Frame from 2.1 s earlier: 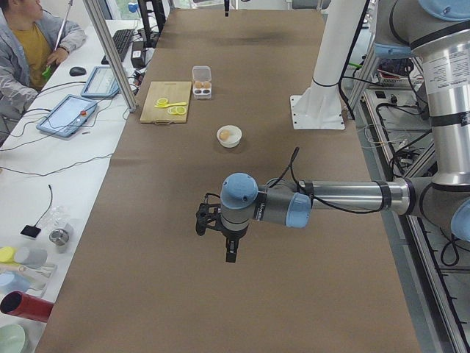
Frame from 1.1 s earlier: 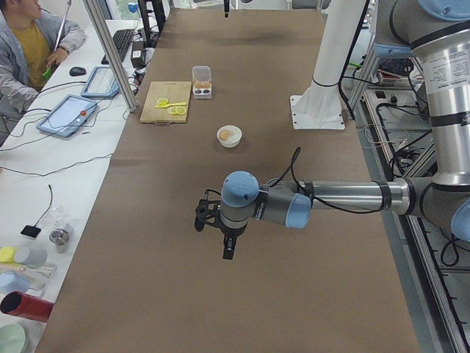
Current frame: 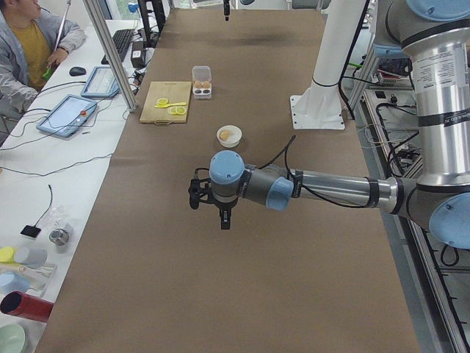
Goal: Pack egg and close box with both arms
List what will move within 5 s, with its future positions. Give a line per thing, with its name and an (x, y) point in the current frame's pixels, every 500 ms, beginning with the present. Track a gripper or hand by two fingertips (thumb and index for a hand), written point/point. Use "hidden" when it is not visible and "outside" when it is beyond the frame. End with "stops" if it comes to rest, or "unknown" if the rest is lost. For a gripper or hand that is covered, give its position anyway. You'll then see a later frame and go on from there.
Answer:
robot's left gripper: (225, 225)/(225, 200) (220, 167)/(214, 148) (226, 138)/(216, 124) (235, 136)/(226, 125) (234, 136)/(228, 128) (232, 138)/(226, 129) (232, 138)/(226, 129) (231, 138)/(225, 130) (230, 138)/(226, 130) (229, 138)/(225, 131) (228, 134)/(225, 128)

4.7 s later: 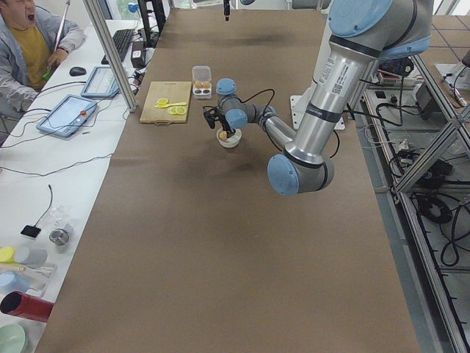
brown egg: (223, 135) (222, 129) (211, 114) (200, 99) (197, 92) (198, 88) (199, 85) (202, 83) (204, 81) (203, 84) (203, 86)
robot's left gripper: (229, 137)/(225, 131) (227, 130)/(224, 123) (222, 119)/(219, 112) (206, 104)/(205, 96) (193, 96)/(194, 88) (195, 93)/(197, 87) (202, 91)/(205, 86) (203, 89)/(207, 84) (205, 85)/(209, 81) (203, 90)/(207, 86) (203, 92)/(207, 88)

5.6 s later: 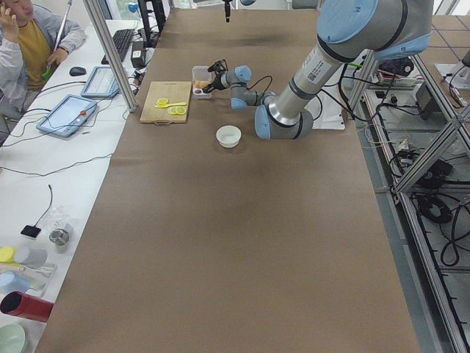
human hand on the left: (14, 16)/(9, 8) (14, 15)/(8, 8) (13, 15)/(8, 7) (13, 14)/(7, 7) (14, 18)/(8, 12) (15, 21)/(10, 17) outside outside (20, 46)/(24, 53) (33, 93)/(32, 98) outside
robot's left gripper: (204, 90)/(209, 87) (204, 89)/(209, 85) (202, 86)/(211, 81) (185, 92)/(193, 85) (163, 133)/(169, 121) (158, 176)/(161, 155) (164, 200)/(168, 177) (167, 207)/(172, 183) (172, 205)/(176, 180) (182, 203)/(184, 178) (203, 218)/(202, 193)
robot's right gripper: (228, 23)/(227, 18) (228, 23)/(228, 18) (228, 23)/(228, 18) (227, 22)/(227, 18) (222, 21)/(221, 16) (209, 33)/(210, 27) (202, 58)/(204, 52) (200, 70)/(200, 69) (199, 76)/(199, 76) (201, 53)/(201, 53) (210, 28)/(210, 28)

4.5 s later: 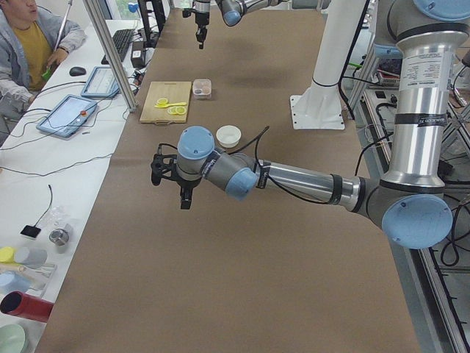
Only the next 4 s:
robot's left gripper: (183, 203)/(185, 179) (204, 218)/(204, 193) (220, 231)/(220, 206) (216, 249)/(218, 223) (215, 261)/(216, 234) (216, 263)/(216, 236) (217, 261)/(216, 235) (223, 266)/(223, 239) (221, 265)/(222, 238)
robot's right gripper: (201, 52)/(201, 52) (211, 27)/(211, 27) (222, 16)/(222, 16) (228, 14)/(228, 11) (230, 15)/(229, 9) (230, 18)/(229, 12) stops

